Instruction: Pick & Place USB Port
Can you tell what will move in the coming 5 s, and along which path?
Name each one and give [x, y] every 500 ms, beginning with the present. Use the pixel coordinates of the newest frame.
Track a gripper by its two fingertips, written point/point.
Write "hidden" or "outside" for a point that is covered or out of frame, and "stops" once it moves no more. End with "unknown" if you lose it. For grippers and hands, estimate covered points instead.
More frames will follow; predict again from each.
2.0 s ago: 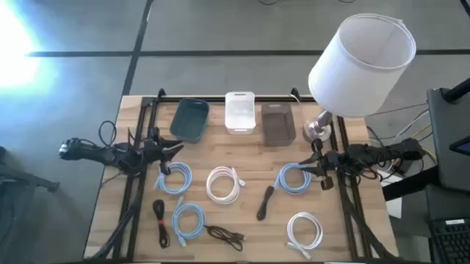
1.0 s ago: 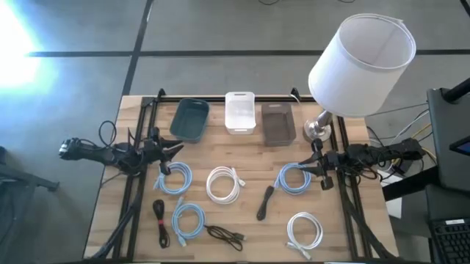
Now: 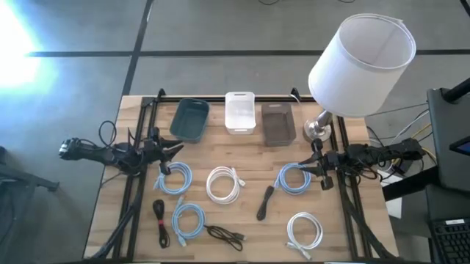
robot's right gripper: [299, 169]/[298, 165] [299, 168]/[298, 165] [299, 169]/[298, 165] [299, 168]/[298, 165] [299, 169]/[298, 165] [299, 168]/[298, 165] [299, 169]/[298, 165] [299, 168]/[299, 165] [300, 162]/[300, 159] [300, 159]/[299, 153] [297, 156]/[296, 149]

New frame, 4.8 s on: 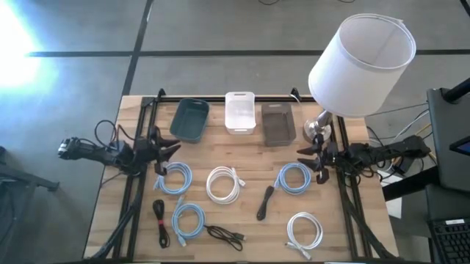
coiled blue cable: [174, 178] [174, 178] [174, 178] [174, 178] [174, 178] [186, 179] [199, 172] [201, 150] [201, 123] [193, 117] [190, 118]
robot's left gripper: [182, 143]/[183, 147] [183, 145]/[183, 149] [184, 142]/[186, 151] [178, 154]/[181, 162] [175, 161]/[179, 168] [184, 167]/[185, 168] [197, 158]/[197, 159] [197, 133]/[197, 133] [188, 106]/[189, 107] [182, 102]/[182, 102] [175, 105]/[178, 108]
robot's right gripper: [297, 159]/[297, 152] [291, 158]/[290, 151] [270, 161]/[271, 154] [258, 165]/[260, 158] [256, 167]/[258, 160] [255, 168]/[257, 161] stops

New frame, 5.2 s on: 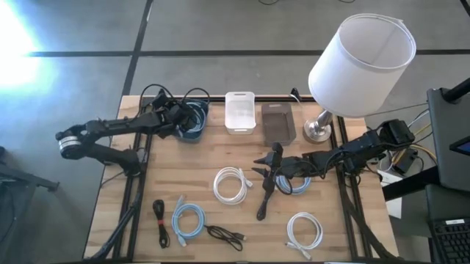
coiled blue cable: [188, 221] [188, 221] [188, 221] [188, 221] [188, 222] [189, 223] [191, 224] [192, 216] [194, 172] [197, 127] [188, 117]
robot's left gripper: [174, 104]/[178, 108] [184, 105]/[188, 110] [205, 148]/[206, 155] [194, 191]/[194, 198] [193, 200]/[193, 206] [197, 209]/[196, 216] [194, 208]/[193, 215] [199, 201]/[199, 202] [192, 162]/[192, 164] [180, 115]/[181, 116] [172, 109]/[173, 109]

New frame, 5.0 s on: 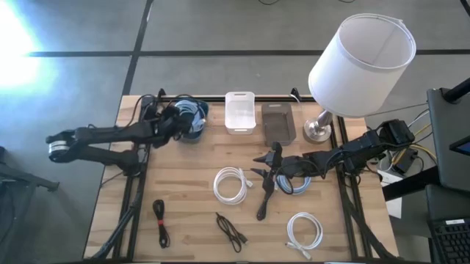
coiled blue cable: [294, 178] [294, 178] [294, 178] [294, 178] [294, 178] [294, 178] [292, 176] [287, 172] [281, 167] [268, 161] [248, 158]
robot's left gripper: [172, 109]/[173, 109] [173, 111]/[175, 112] [170, 104]/[171, 105] [171, 108]/[174, 109] [175, 109]/[180, 112] [183, 113]/[188, 117] [198, 117]/[202, 121] [199, 118]/[203, 122] [198, 121]/[202, 125] [217, 143]/[218, 147] [218, 155]/[219, 158]
robot's right gripper: [251, 168]/[253, 161] [251, 168]/[253, 161] [251, 169]/[253, 161] [251, 169]/[253, 161] [251, 169]/[253, 161] [265, 170]/[269, 164] [280, 174]/[287, 171] [279, 174]/[286, 173] [275, 171]/[280, 169] [257, 173]/[258, 172] [242, 172]/[242, 170]

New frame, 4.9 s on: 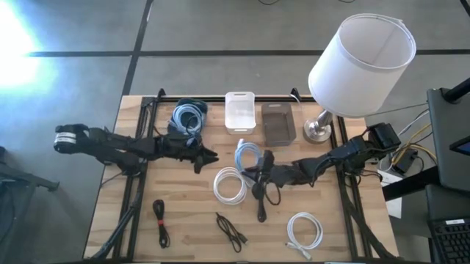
coiled blue cable: [248, 158] [247, 158] [246, 158] [246, 158] [237, 154] [212, 135] [201, 127] [191, 118] [187, 116] stops
robot's left gripper: [217, 154]/[219, 158] [221, 155]/[222, 159] [239, 164]/[239, 168] [241, 167]/[241, 169] [235, 166]/[235, 168] [204, 138]/[205, 140] [192, 123]/[193, 124] [185, 122]/[186, 123] [182, 121]/[185, 123] [180, 124]/[184, 126] [176, 123]/[180, 125]

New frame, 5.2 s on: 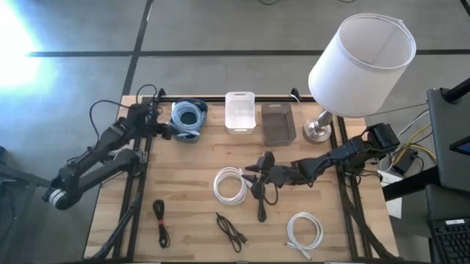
coiled white cable: [231, 186] [231, 186] [231, 186] [231, 185] [228, 182] [228, 182] [228, 182] [231, 171] [231, 150] [231, 129] [231, 113]
robot's left gripper: [166, 126]/[172, 127] [172, 117]/[177, 119] [190, 124]/[190, 129] [200, 137]/[200, 144] [205, 140]/[205, 146] stops
robot's right gripper: [242, 175]/[245, 169] [240, 177]/[243, 170] [226, 189]/[227, 180] [239, 201]/[239, 193] [237, 201]/[237, 193] [229, 202]/[227, 193] [230, 200]/[229, 194] [229, 186]/[229, 185] [218, 136]/[219, 135] [224, 117]/[225, 116] [218, 126]/[219, 125]

